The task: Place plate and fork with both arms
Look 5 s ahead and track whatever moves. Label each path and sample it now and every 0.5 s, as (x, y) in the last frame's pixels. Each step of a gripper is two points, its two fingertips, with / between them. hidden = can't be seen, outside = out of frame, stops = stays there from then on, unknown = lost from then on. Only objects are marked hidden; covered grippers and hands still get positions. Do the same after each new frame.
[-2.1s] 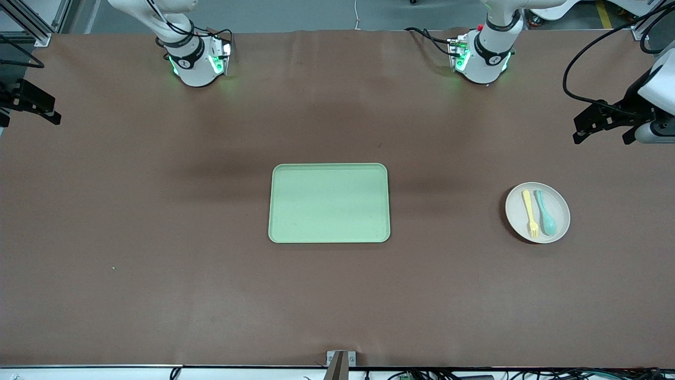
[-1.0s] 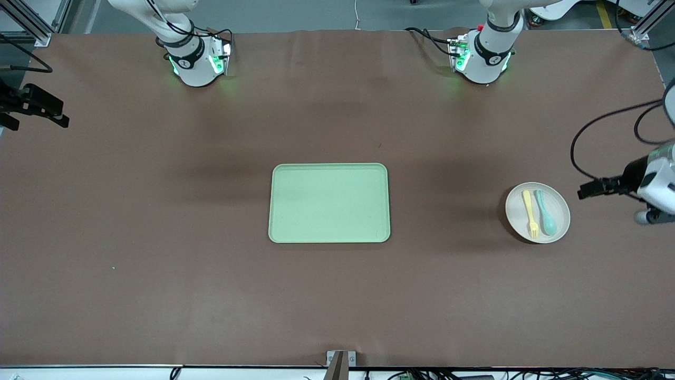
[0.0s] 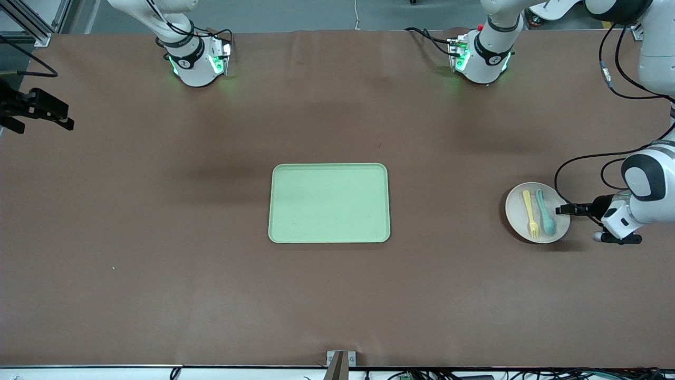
round beige plate: (537, 212) (536, 212) (535, 211) (532, 212) (491, 213) (437, 212) (387, 211) (352, 210) stops
yellow plastic fork: (530, 213) (529, 213) (528, 212) (526, 213) (484, 214) (430, 213) (380, 213) (346, 212) stops
teal plastic spoon: (545, 213) (544, 213) (543, 212) (541, 214) (500, 215) (447, 214) (398, 212) (364, 210) (359, 208) stops
robot's left gripper: (558, 212)/(577, 213) (560, 209)/(569, 210) (562, 210)/(564, 210) (562, 212)/(563, 212) (552, 220)/(553, 220) (483, 217)/(484, 218) (413, 209)/(414, 209) (379, 206)/(380, 206) (377, 203)/(379, 203) (373, 202)/(380, 202) (393, 223)/(416, 221)
robot's right gripper: (24, 129)/(69, 126) (25, 130)/(70, 127) (27, 130)/(72, 127) (28, 130)/(73, 127) (37, 131)/(82, 130) (43, 135)/(87, 133) (68, 146)/(111, 143) (149, 173)/(187, 169) (236, 197)/(269, 194) (285, 208)/(315, 203) (317, 202)/(340, 199)

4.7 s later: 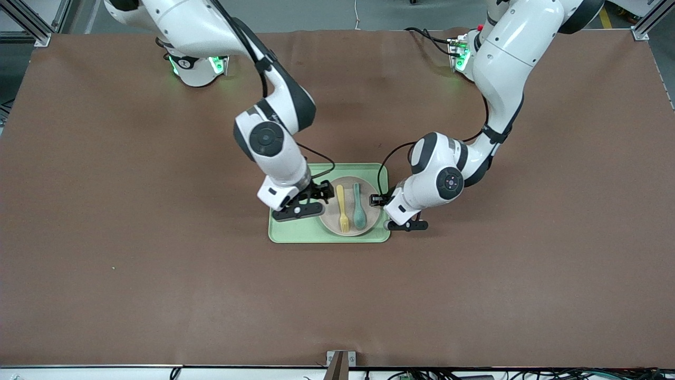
yellow plastic fork: (343, 209) (343, 209) (343, 209) (343, 209) (343, 209) (341, 209) (323, 209) (306, 213) (300, 215) stops
robot's left gripper: (372, 204)/(384, 204) (419, 235)/(444, 231) (497, 241)/(523, 235) (563, 195)/(599, 189) (575, 159)/(616, 156) (590, 140)/(634, 138) (590, 145)/(635, 144) (594, 144)/(641, 147) (597, 147)/(644, 149) stops
robot's right gripper: (297, 206)/(326, 202) (321, 203)/(343, 201) (328, 204)/(347, 203) (332, 202)/(347, 201) (335, 202)/(346, 202) (336, 202)/(342, 202) (320, 200)/(327, 201) (296, 206)/(302, 206) (294, 207)/(300, 207) (283, 202)/(305, 203) (234, 193)/(265, 198)

